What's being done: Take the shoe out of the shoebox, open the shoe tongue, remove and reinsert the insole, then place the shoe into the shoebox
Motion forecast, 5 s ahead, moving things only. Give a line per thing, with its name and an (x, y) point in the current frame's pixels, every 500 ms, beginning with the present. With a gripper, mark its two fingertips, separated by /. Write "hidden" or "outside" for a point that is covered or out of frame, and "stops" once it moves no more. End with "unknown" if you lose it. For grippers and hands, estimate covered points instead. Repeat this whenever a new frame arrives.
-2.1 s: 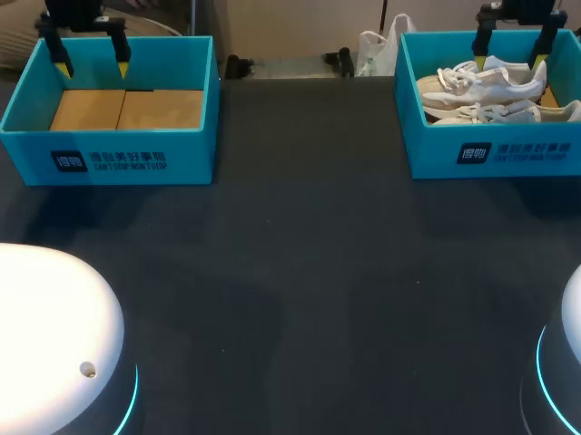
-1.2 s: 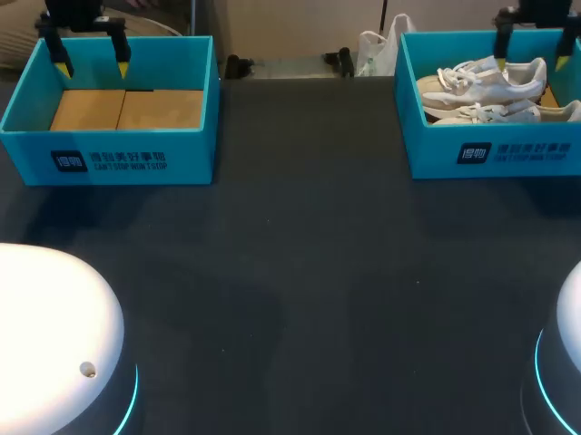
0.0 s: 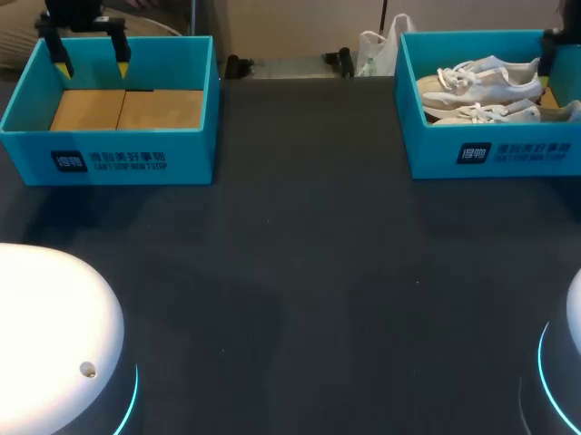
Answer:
white sneaker: (508, 129) (508, 129) (508, 129) (508, 129) (508, 129) (509, 127) (513, 116) (519, 92) (525, 69) (525, 56) (524, 55)
robot's right gripper: (547, 87)/outside (556, 99)/outside (567, 108)/outside (563, 117)/outside (558, 128)/outside (573, 132)/(579, 132) (578, 128)/outside outside outside outside outside

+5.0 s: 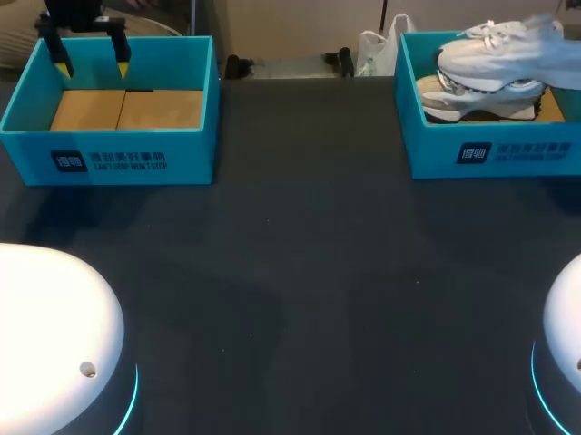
white sneaker: (524, 55) (491, 62) (442, 99) (398, 140) (353, 186) (329, 213) (321, 228) (313, 242) (312, 257) (315, 271) (316, 273)
robot's right gripper: outside (577, 58)/outside (532, 90)/(538, 89) (489, 128)/(496, 127) (451, 176)/(458, 174) (420, 204)/(427, 202) (420, 203)/(427, 202) (404, 219)/(410, 218) (401, 248)/(406, 247) (399, 257)/(405, 256) (395, 260)/(404, 259)

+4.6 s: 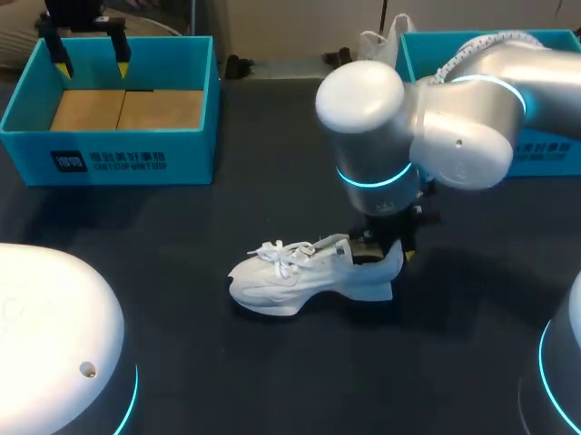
robot's right gripper: (399, 258)/(405, 257) (391, 261)/(407, 258) (363, 256)/(410, 246) (359, 256)/(402, 229) (368, 262)/(399, 226) (408, 254)/(418, 212) (432, 266)/(419, 224) (438, 261)/(421, 220) (450, 270)/(440, 228) (451, 278)/(446, 236) (447, 277)/(444, 236)

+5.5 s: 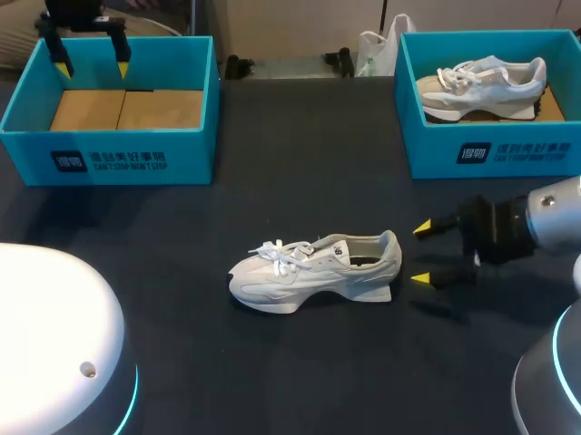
robot's left gripper: (74, 75)/(122, 75) (74, 75)/(122, 75) (74, 75)/(122, 75) (74, 75)/(122, 75) (74, 75)/(122, 75) (74, 75)/(122, 75) (102, 101)/(151, 97) (139, 136)/(190, 135) (189, 170)/(242, 170) (232, 204)/(285, 206) (277, 223)/(328, 225)
robot's right gripper: (414, 280)/(416, 239) (396, 287)/(398, 247) (383, 288)/(384, 249) (372, 292)/(372, 253) (367, 293)/(367, 258) stops

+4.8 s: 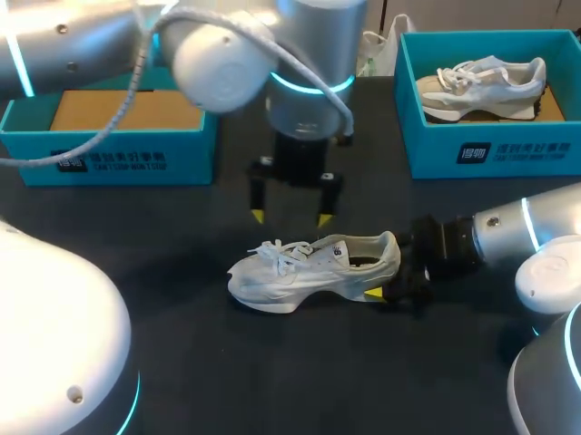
robot's left gripper: (263, 218)/(314, 221) (297, 234)/(347, 236) (301, 233)/(351, 236) (306, 235)/(356, 237) (306, 247)/(355, 248) (305, 250)/(352, 252) (296, 251)/(341, 255) (290, 250)/(319, 252) (286, 250)/(289, 250) (261, 251)/(263, 251) (249, 266)/(255, 266)

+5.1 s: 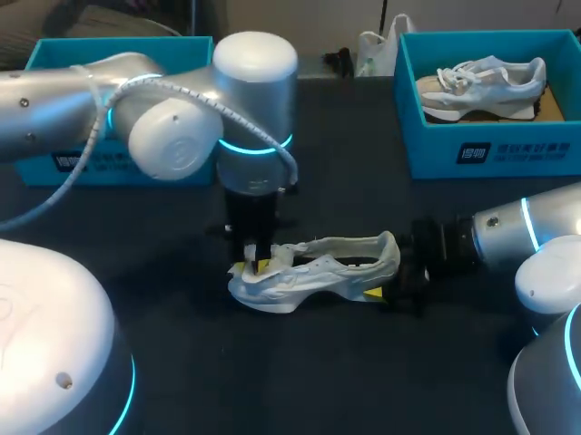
robot's left gripper: (245, 269)/(255, 267) (228, 263)/(274, 259) (255, 220)/(303, 233) (293, 178)/(329, 210) (339, 183)/(350, 211) (348, 200)/(348, 201) (344, 226)/(344, 227) (345, 235)/(345, 236) (347, 252)/(347, 253) (345, 262)/(345, 263) (345, 273)/(344, 275)

